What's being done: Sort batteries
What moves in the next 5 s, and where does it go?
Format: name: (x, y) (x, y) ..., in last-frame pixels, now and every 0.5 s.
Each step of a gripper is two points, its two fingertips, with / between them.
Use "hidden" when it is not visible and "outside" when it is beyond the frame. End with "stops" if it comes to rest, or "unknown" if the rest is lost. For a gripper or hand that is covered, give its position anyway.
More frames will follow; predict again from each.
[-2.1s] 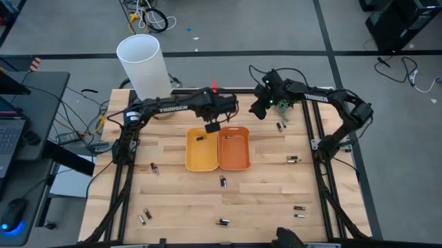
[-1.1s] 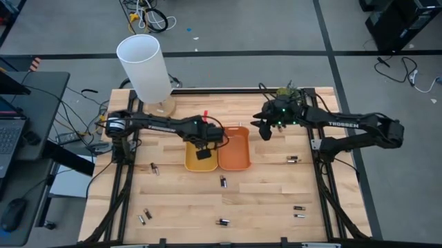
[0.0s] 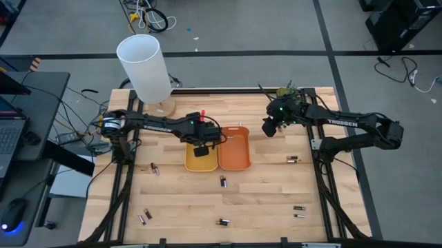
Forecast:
black and copper battery: (279, 127) hidden hidden hidden hidden hidden hidden (206, 139) (204, 147) stops
robot's left gripper: (200, 130)/(201, 134) (205, 118)/(207, 122) (200, 120)/(203, 124) (200, 120)/(202, 124) (203, 117)/(205, 121) (206, 115)/(208, 119) (202, 109)/(205, 113) (201, 108)/(204, 112) (201, 109)/(203, 113) (202, 112)/(205, 116) (208, 112)/(210, 116)
robot's right gripper: (263, 120)/(267, 115) (273, 125)/(277, 121) (278, 126)/(282, 123) (276, 132)/(279, 129) (271, 131)/(272, 131) (258, 121)/(258, 120) (234, 121)/(235, 120) (210, 139)/(210, 137) (209, 135)/(210, 129) (261, 109)/(265, 104) (278, 118)/(282, 116)

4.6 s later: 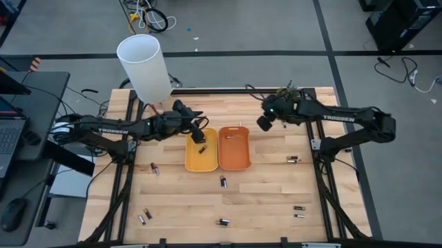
robot's right gripper: (266, 110)/(270, 106) (279, 119)/(283, 116) (282, 122)/(286, 120) (282, 125)/(286, 123) (282, 126)/(286, 124) (284, 126)/(286, 125) (274, 125)/(274, 125) (270, 130)/(271, 129) (265, 136)/(268, 132) (268, 140)/(270, 136) (271, 141)/(273, 138)

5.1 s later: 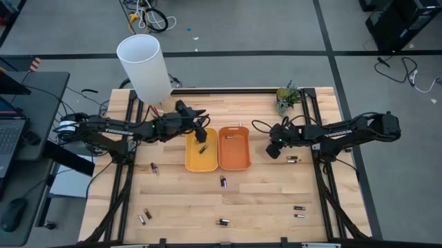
robot's left gripper: (206, 110)/(209, 114) (205, 112)/(207, 114) (209, 117)/(210, 119) (216, 126)/(217, 127) (214, 118)/(215, 119) (202, 117)/(203, 118) (191, 123)/(192, 126) (163, 147)/(166, 149) (153, 159)/(157, 161) (157, 158)/(161, 159) (164, 162)/(168, 161)
robot's right gripper: (271, 141)/(273, 139) (267, 140)/(267, 139) (251, 135)/(251, 135) (237, 142)/(238, 141) (237, 142)/(239, 137) (243, 138)/(245, 134) (266, 138)/(269, 135) (271, 143)/(274, 140) (272, 146)/(275, 144) (271, 147)/(274, 144) (268, 149)/(270, 146)

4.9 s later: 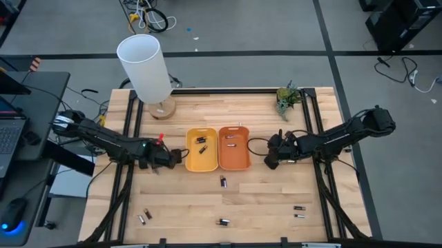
robot's left gripper: (166, 162)/(171, 161) (147, 164)/(151, 163) (147, 165)/(152, 164) (152, 166)/(156, 166) (150, 168)/(154, 167) (163, 165)/(167, 164) (163, 164)/(168, 163) (160, 163)/(164, 162) (162, 160)/(167, 160) (164, 161)/(168, 161) (159, 159)/(161, 159)

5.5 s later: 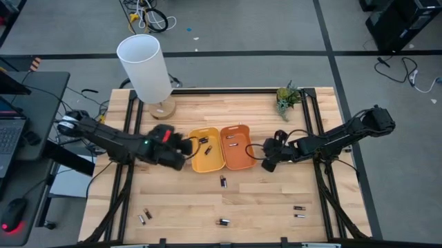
robot's left gripper: (182, 132)/(183, 133) (212, 128)/(213, 129) (208, 129)/(211, 132) (218, 127)/(220, 131) (218, 131)/(219, 134) (218, 131)/(220, 134) (218, 132)/(220, 136) (218, 132)/(220, 135) (216, 133)/(218, 137) (217, 132)/(219, 135) (218, 130)/(220, 133)
robot's right gripper: (262, 149)/(263, 146) (262, 152)/(263, 149) (271, 158)/(272, 154) (283, 158)/(283, 154) (289, 158)/(290, 154) (291, 157)/(292, 154) (293, 157)/(295, 154) (297, 160)/(298, 157) (294, 159)/(296, 156) (298, 163)/(300, 160) (295, 163)/(296, 159)

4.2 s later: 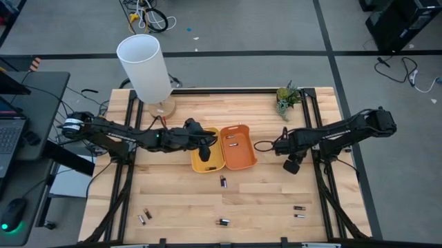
robot's left gripper: (216, 133)/(218, 136) (218, 131)/(219, 134) (218, 130)/(220, 133) (217, 128)/(219, 131) (220, 134)/(221, 138) (219, 129)/(221, 132) (218, 130)/(220, 134) (218, 128)/(220, 132) (215, 122)/(217, 126) (204, 119)/(206, 123) (187, 133)/(190, 137)
robot's right gripper: (296, 160)/(298, 157) (297, 163)/(298, 160) (291, 158)/(292, 154) (285, 157)/(286, 154) (292, 156)/(292, 154) (287, 145)/(289, 143) (286, 140)/(289, 138) (284, 143)/(286, 141) (276, 139)/(277, 139) (236, 136)/(237, 135) (213, 145)/(214, 143)

